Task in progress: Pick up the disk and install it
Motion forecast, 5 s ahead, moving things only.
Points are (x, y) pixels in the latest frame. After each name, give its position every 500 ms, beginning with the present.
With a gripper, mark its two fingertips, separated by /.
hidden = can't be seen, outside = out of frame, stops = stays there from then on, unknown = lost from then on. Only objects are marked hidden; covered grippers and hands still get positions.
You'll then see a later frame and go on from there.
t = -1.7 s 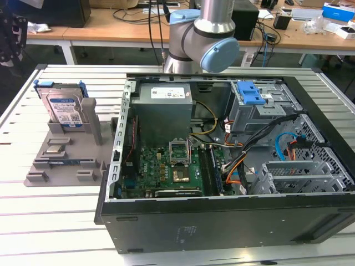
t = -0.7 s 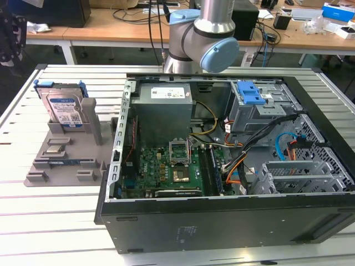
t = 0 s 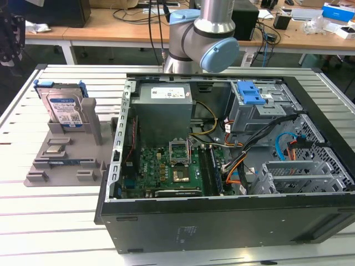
gripper: (20, 75)/(20, 75) (20, 75)/(20, 75) (22, 73)/(19, 77) (25, 69)/(15, 80) (29, 68)/(18, 78) (34, 65)/(24, 76) (39, 68)/(29, 78) (44, 71)/(35, 81) (47, 73)/(38, 83) (51, 78)/(44, 88) (54, 87)/(49, 97)

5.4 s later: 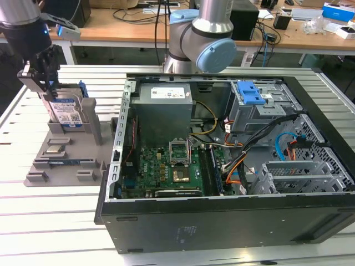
hard disk in blue caddy: (65, 106) (65, 106) (65, 106) (65, 106) (65, 106) (65, 106) (65, 106) (65, 104) (64, 101) (63, 99) (62, 95)
gripper: (56, 92)/(51, 102) (57, 94)/(52, 104) (56, 95)/(52, 104) (56, 96)/(53, 103) (56, 96)/(53, 103) (56, 96)/(53, 103) (56, 96)/(53, 103) (55, 93)/(52, 100) (54, 89)/(50, 96) (53, 88)/(50, 95) (52, 85)/(48, 92)

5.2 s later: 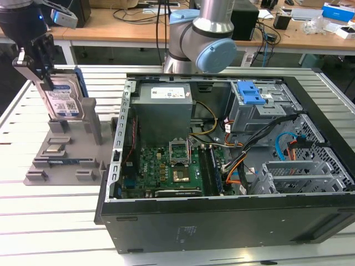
hard disk in blue caddy: (61, 94) (59, 89) (57, 85) (56, 80) (55, 76) (54, 73) (53, 69) (51, 65) (48, 58) (45, 50) (42, 42)
gripper: (52, 83)/(48, 90) (50, 78)/(46, 85) (47, 71)/(43, 78) (46, 67)/(41, 73) (44, 63)/(40, 70) (43, 60)/(39, 66) (42, 56)/(37, 63) (40, 52)/(36, 58) (38, 45)/(33, 51) (35, 36)/(30, 43) (31, 27)/(26, 33)

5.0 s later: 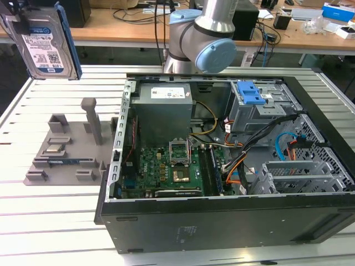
hard disk in blue caddy: (42, 42) (40, 35) (37, 27) (43, 27) (49, 27) (54, 27) (66, 27) (79, 28) (97, 28) (110, 29) (122, 29)
gripper: (31, 27)/(26, 33) (28, 17)/(22, 23) (25, 8)/(19, 13) (25, 7)/(19, 13) (29, 8)/(23, 13) (42, 8)/(36, 14) (55, 9)/(51, 14) (70, 9)/(66, 15) (87, 10)/(83, 15) (101, 10)/(99, 16) (114, 11)/(112, 16)

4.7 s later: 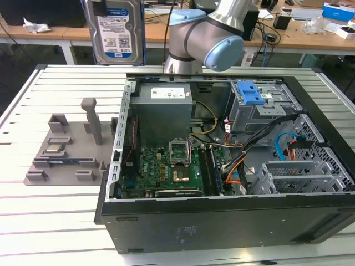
hard disk in blue caddy: (115, 29) (127, 29) (138, 29) (150, 29) (161, 30) (172, 30) (181, 30) (187, 30) (193, 30) (199, 30) (207, 31)
gripper: (106, 10)/(104, 16) (118, 11)/(117, 16) (130, 11)/(129, 17) (144, 12)/(143, 17) (154, 12)/(154, 18) (165, 13)/(165, 18) (173, 13)/(173, 18) (179, 13)/(180, 19) (185, 13)/(186, 19) (192, 14)/(193, 19) (201, 14)/(202, 19)

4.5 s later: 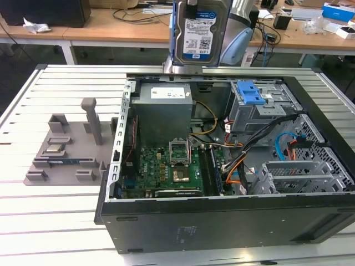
hard disk in blue caddy: (199, 30) (207, 31) (214, 31) (221, 31) (229, 31) (239, 32) (246, 32) (251, 32) (252, 32) (253, 35) (256, 38)
gripper: (192, 14)/(193, 19) (201, 14)/(202, 19) (207, 14)/(208, 20) (212, 14)/(214, 20) (222, 15)/(224, 20) (230, 15)/(232, 20) (238, 15)/(241, 21) (243, 16)/(246, 21) (243, 16)/(246, 21) (245, 18)/(248, 24) (247, 22)/(250, 27)

